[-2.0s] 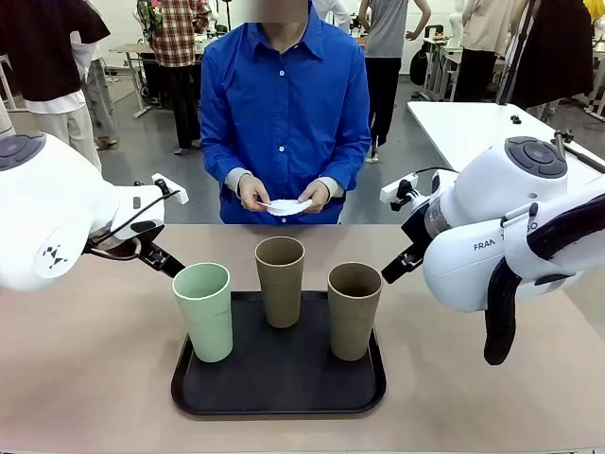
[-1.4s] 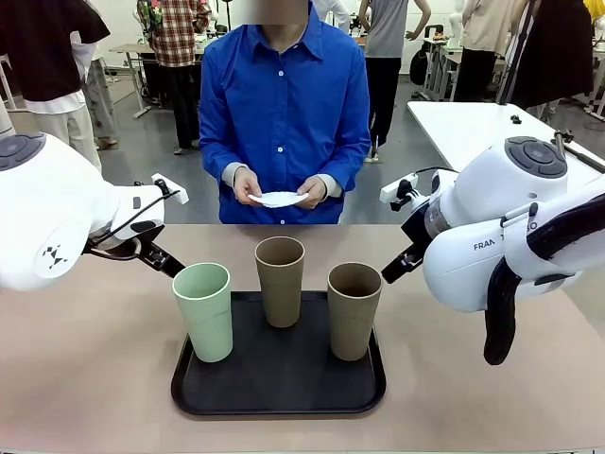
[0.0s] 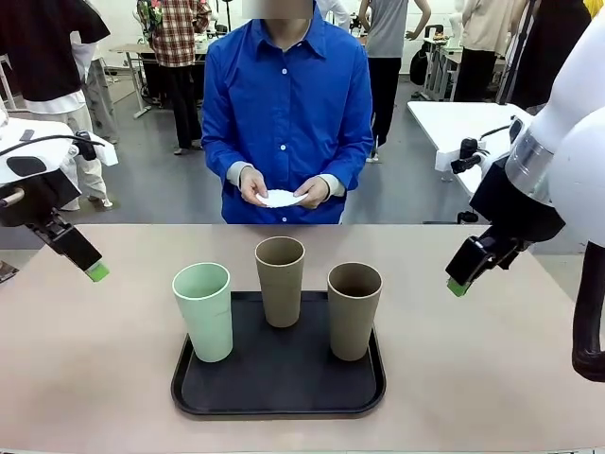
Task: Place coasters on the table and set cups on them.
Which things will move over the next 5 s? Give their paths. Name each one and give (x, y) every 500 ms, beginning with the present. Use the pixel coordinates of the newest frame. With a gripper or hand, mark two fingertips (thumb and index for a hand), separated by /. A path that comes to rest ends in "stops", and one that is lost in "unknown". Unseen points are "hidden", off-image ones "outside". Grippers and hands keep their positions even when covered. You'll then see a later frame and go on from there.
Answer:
white scalloped coaster: (280, 198) (280, 198) (281, 198) (281, 198) (280, 197) (280, 197) (214, 218) (133, 244) (98, 259) (98, 264) (98, 265)
thin stack of white coasters: (285, 199) (285, 199) (285, 199) (285, 198) (285, 198) (285, 197) (286, 194) (288, 191) (289, 191) (282, 192) (270, 195)
hand on the left: (266, 196)/(266, 204) (266, 195)/(266, 204) (267, 195)/(267, 204) (268, 195)/(268, 205) (268, 196)/(268, 206) (268, 197)/(268, 207) (206, 214)/(202, 219) (129, 236)/(120, 234) (95, 253)/(82, 245) (189, 223)/(179, 224) (263, 193)/(265, 201)
hand on the right: (295, 194)/(297, 203) (295, 194)/(298, 203) (296, 194)/(298, 203) (296, 194)/(298, 203) (295, 193)/(294, 203) (295, 193)/(291, 202) (297, 191)/(291, 200) (300, 188)/(291, 196) (301, 187)/(292, 196) (292, 190)/(285, 197) (280, 195)/(273, 201)
robot's left gripper: (101, 276)/(72, 251) (104, 276)/(76, 251) (82, 239)/(85, 242) outside/(27, 247) outside outside stops
robot's right gripper: (498, 265)/(455, 288) (495, 261)/(452, 282) (517, 259)/(499, 237) (562, 306)/(567, 261) (590, 299)/(597, 254) (595, 296)/(601, 251) stops

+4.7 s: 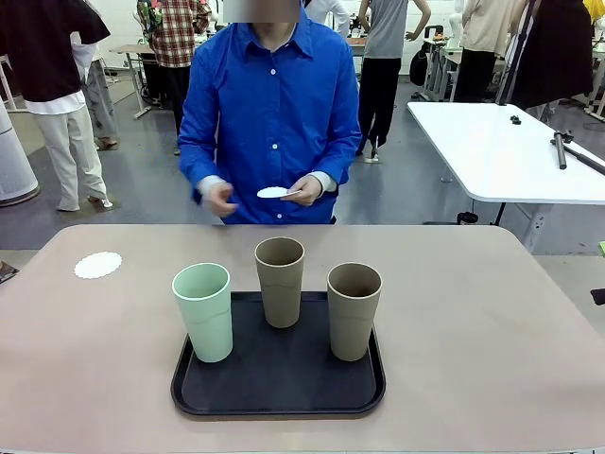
thin stack of white coasters: (278, 192) (268, 197) (266, 199) (272, 197) (283, 194) (287, 192) (285, 192) stops
hand on the left: (236, 206)/(228, 214) (260, 196)/(262, 203) (256, 199)/(259, 206) (259, 196)/(264, 204) (270, 193)/(275, 201) (274, 191)/(280, 199) (271, 191)/(276, 200) stops
hand on the right: (288, 191)/(281, 198) (278, 195)/(273, 203) (276, 195)/(274, 204) (283, 194)/(280, 202) (295, 192)/(291, 200) (299, 190)/(293, 198) (296, 190)/(291, 198) stops
robot's left gripper: outside outside outside (14, 230)/(34, 231) (87, 253)/(98, 232) (95, 278)/(107, 253) (99, 272)/(112, 247) (115, 276)/(138, 247) (116, 308)/(142, 280) (143, 312)/(163, 281) (147, 316)/(167, 284)

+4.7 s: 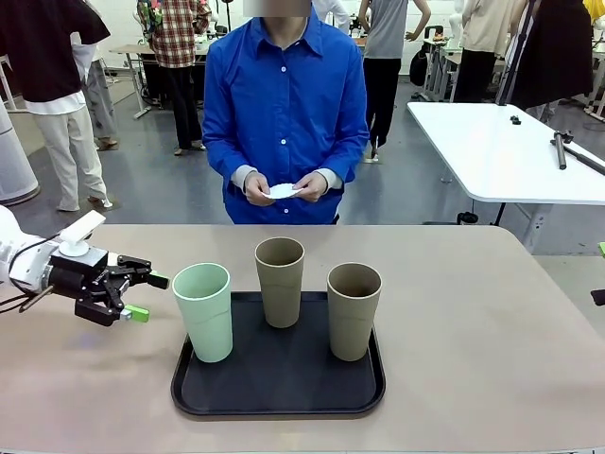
robot's left gripper: (149, 317)/(169, 285) (147, 316)/(166, 284) (149, 312)/(171, 280) (161, 308)/(179, 278) (170, 319)/(188, 289) (179, 326)/(199, 297) (185, 332)/(206, 302) (191, 340)/(213, 309) (200, 346)/(223, 315) (209, 352)/(234, 319) (230, 345)/(239, 332)

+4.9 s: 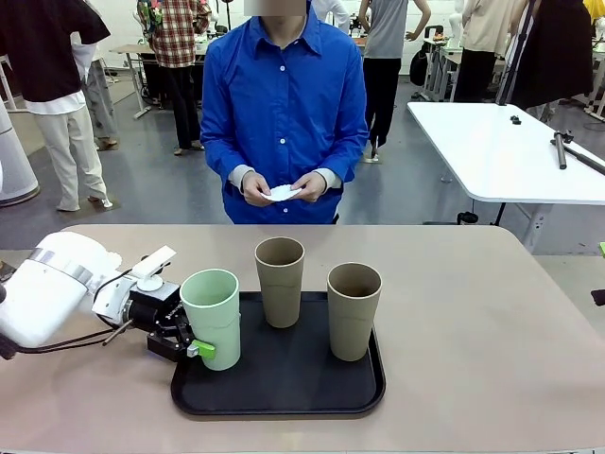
light green cup: (213, 317) (213, 314) (191, 248) (190, 203) (189, 203) (167, 190) (105, 170) (61, 169) (37, 169) (37, 171) (52, 185)
robot's left gripper: (220, 351)/(240, 325) (220, 348)/(240, 319) (206, 291)/(222, 262) (203, 241)/(219, 217) (202, 238)/(218, 214) (189, 226)/(204, 204) (117, 199)/(132, 179) (65, 191)/(82, 175) (51, 190)/(64, 175) (53, 195)/(66, 179) (65, 205)/(77, 191)

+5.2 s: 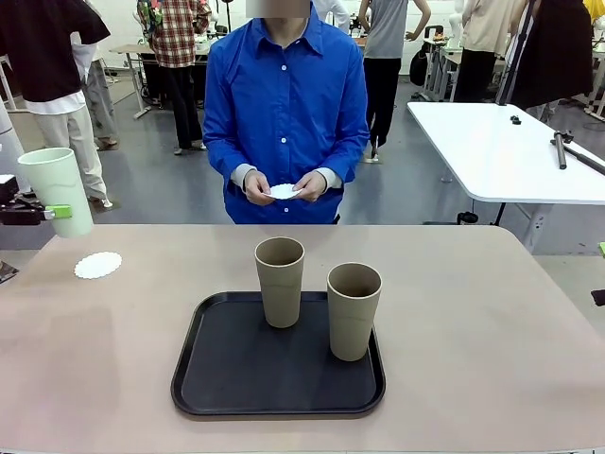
light green cup: (59, 191) (68, 207) (75, 223) (79, 227) (83, 231) stops
robot's left gripper: (73, 211)/(85, 197) (81, 227)/(93, 212) (87, 243)/(98, 227) (93, 247)/(103, 229) (97, 252)/(106, 234) (98, 251)/(107, 235) (97, 252)/(107, 234) (95, 252)/(106, 234) (94, 250)/(105, 233) (92, 249)/(104, 232) (89, 255)/(103, 239)

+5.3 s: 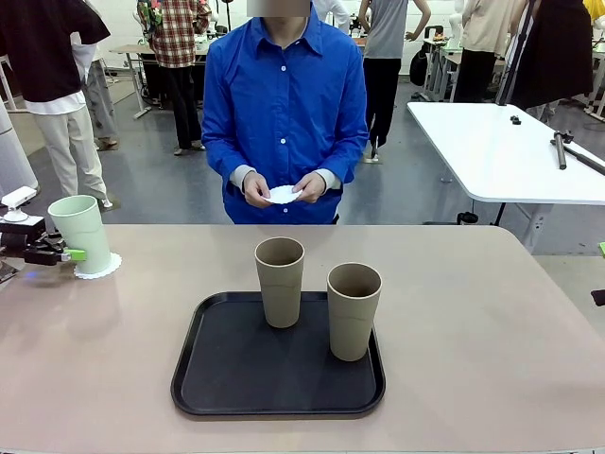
robot's left gripper: (86, 256)/(101, 239) (75, 254)/(90, 238) (52, 249)/(69, 232) (8, 230)/(21, 208) outside/(4, 201) (23, 233)/(25, 211) (26, 238)/(27, 217) (26, 237)/(27, 216) (26, 237)/(27, 216) (22, 231)/(9, 215) (5, 250)/outside

